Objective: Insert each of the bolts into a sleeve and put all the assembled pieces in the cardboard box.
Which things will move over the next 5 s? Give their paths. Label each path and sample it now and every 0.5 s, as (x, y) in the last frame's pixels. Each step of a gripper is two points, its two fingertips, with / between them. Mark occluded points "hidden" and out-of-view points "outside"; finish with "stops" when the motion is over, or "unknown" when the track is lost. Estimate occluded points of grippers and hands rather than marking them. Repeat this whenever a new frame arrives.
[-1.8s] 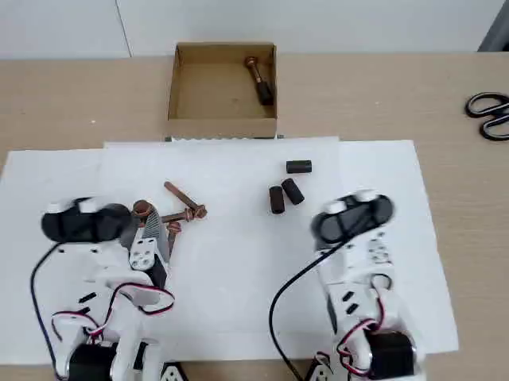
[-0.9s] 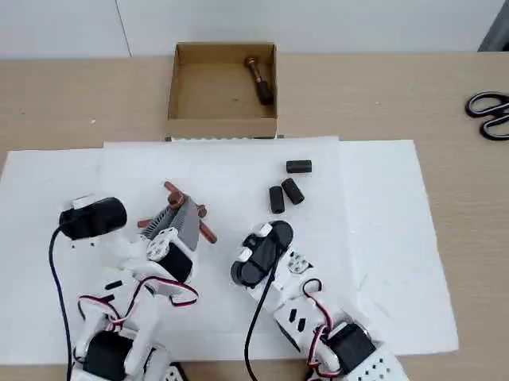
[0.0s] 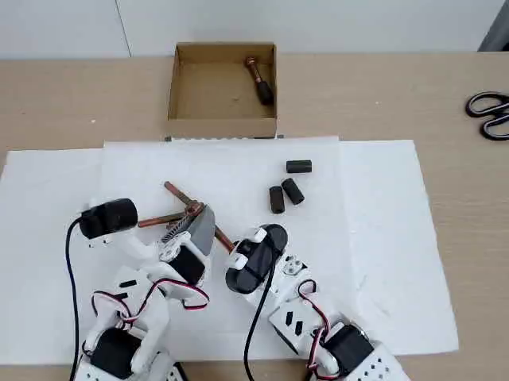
copper bolt: (212, 227) (217, 227) (231, 234) (240, 244) (240, 247) (239, 251) (239, 252) (264, 232) (278, 210) (264, 148) hidden
left gripper: (196, 216)/(208, 207) (201, 216)/(214, 208) (218, 223)/(233, 217) (228, 236)/(244, 233) (228, 237)/(244, 236) (219, 224)/(241, 238) (214, 213)/(224, 218) (157, 200)/(163, 199) (159, 215)/(165, 215) stops
right gripper: (238, 261)/(252, 251) (237, 262)/(251, 252) (239, 260)/(253, 250) (239, 260)/(254, 249) (238, 261)/(252, 251) (236, 263)/(250, 253) (235, 264)/(250, 254) (255, 240)/(273, 232) (267, 209)/(288, 201) (255, 154)/(274, 146) (241, 112)/(258, 104)

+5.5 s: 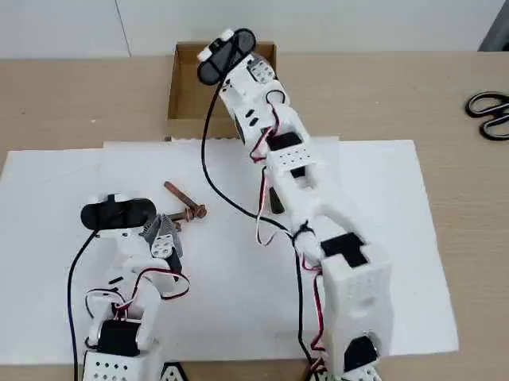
black sleeve: hidden hidden (293, 191) (293, 191) (293, 191) (293, 191) (293, 191) (293, 191) (295, 183) (296, 165) hidden
right gripper: (226, 70)/(242, 62) (225, 70)/(255, 51) (246, 79)/(277, 66) (268, 139)/(301, 133) (272, 183)/(307, 174) (275, 196)/(307, 185) (281, 198)/(309, 186) (285, 196)/(301, 188) (286, 188)/(303, 180) (286, 171)/(304, 162) (300, 184)/(319, 177)

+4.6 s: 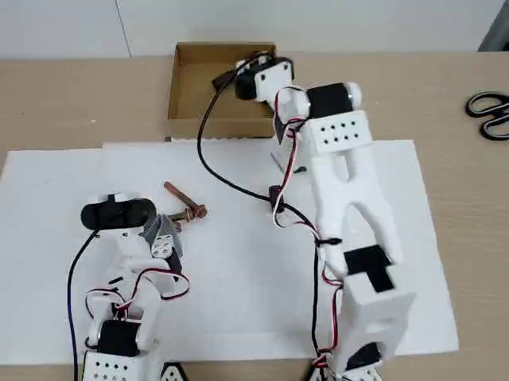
left gripper: (159, 215)/(165, 215) (159, 216)/(165, 216) (137, 203)/(144, 202) (121, 193)/(128, 193) (131, 197)/(138, 202) (139, 197)/(146, 208) (151, 194)/(157, 208) (163, 200)/(168, 219) (168, 206)/(172, 226) (174, 206)/(178, 224) (173, 204)/(177, 221)
right gripper: (285, 167)/(305, 159) (304, 188)/(323, 181) (330, 226)/(349, 222) (351, 257)/(371, 254) stops

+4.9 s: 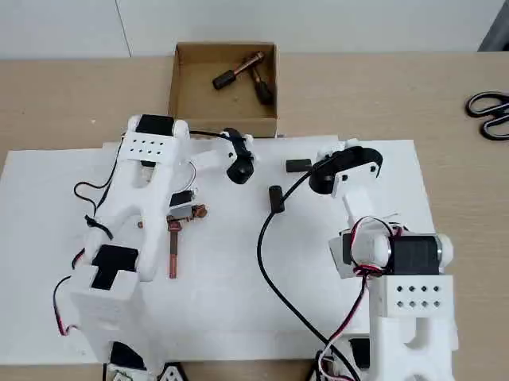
copper bolt: (167, 219) (167, 220) (168, 221) (168, 221) (169, 220) (173, 209) hidden (162, 175) (153, 201) (160, 211) (178, 214)
black sleeve: hidden hidden hidden hidden hidden hidden hidden (320, 220) (294, 215) (252, 236) (237, 244)
left gripper: (173, 203)/(177, 220) (173, 208)/(177, 226) (170, 209)/(174, 228) (171, 213)/(175, 228) (173, 214)/(177, 226) (175, 203)/(178, 214) (162, 178)/(169, 187) (159, 171)/(171, 178) (146, 196)/(162, 194) (142, 206)/(157, 195) (160, 209)/(172, 199)
right gripper: (348, 255)/(367, 252) (348, 255)/(367, 252) (348, 255)/(367, 252) (348, 255)/(367, 252) (348, 255)/(367, 252) (348, 256)/(367, 253) (348, 255)/(367, 252) (316, 233)/(336, 228) (289, 226)/(306, 218) (246, 244)/(262, 234) (229, 251)/(246, 240)

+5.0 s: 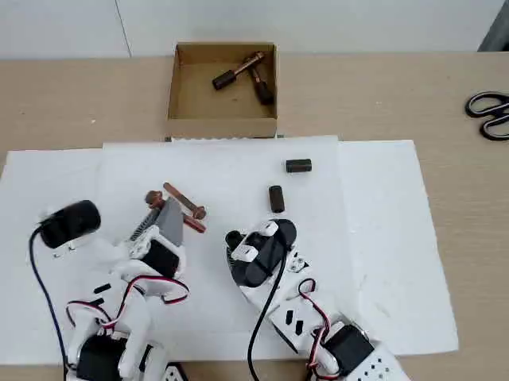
copper bolt: (178, 214) (200, 222) (207, 225) (209, 227) (211, 232) (218, 243) (223, 250) (227, 253) (243, 243) (285, 217) (332, 164)
black sleeve: (237, 244) (229, 252) (228, 254) (228, 254) (228, 254) (228, 254) (229, 256) (231, 256) hidden hidden (331, 171)
left gripper: (160, 209)/(172, 199) (182, 214)/(195, 205) (188, 217)/(203, 207) (190, 217)/(206, 209) (193, 222)/(209, 214) (203, 237)/(220, 231) (209, 242)/(228, 240) (208, 234)/(231, 247) (185, 221)/(213, 229) (143, 207)/(151, 207) (138, 230)/(146, 229)
right gripper: (229, 251)/(246, 240) (221, 259)/(237, 248) (221, 260)/(237, 250) (221, 260)/(237, 250) (221, 260)/(237, 250) (221, 260)/(237, 250) (221, 260)/(237, 250) (222, 261)/(238, 251) (238, 250)/(255, 240) (277, 221)/(296, 214) (317, 162)/(341, 165)

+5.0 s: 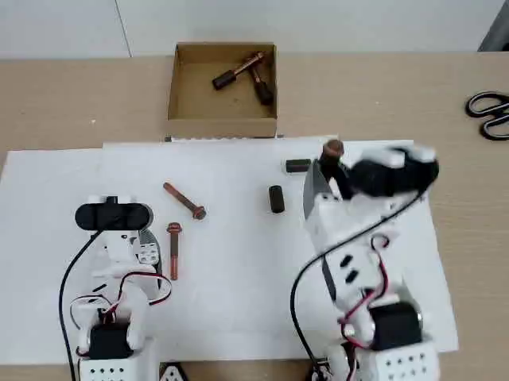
copper bolt: (332, 164) (304, 83) (287, 83) (270, 83) (254, 83) stops
black sleeve: (331, 171) (303, 88) hidden hidden hidden hidden hidden hidden hidden hidden (251, 111)
black sleeve: (277, 199) (277, 199) (277, 199) (277, 199) (277, 199) (277, 199) (277, 199) (276, 199) (274, 195) (295, 173) (360, 167)
left gripper: (138, 230)/(146, 229) (138, 230)/(146, 229) (138, 230)/(146, 229) (138, 230)/(146, 229) (138, 230)/(146, 229) (138, 230)/(146, 229) (138, 230)/(146, 229) (138, 230)/(146, 229) (138, 230)/(146, 229) (136, 228)/(143, 227) (126, 221)/(134, 220)
right gripper: (317, 162)/(341, 165) (291, 89)/(314, 89) (277, 92)/(302, 88) (264, 95)/(291, 87) (250, 98)/(279, 86) (254, 147)/(287, 137) (258, 195)/(294, 189) (261, 202)/(288, 196) (265, 198)/(283, 192) (285, 175)/(304, 171) (349, 166)/(370, 167)

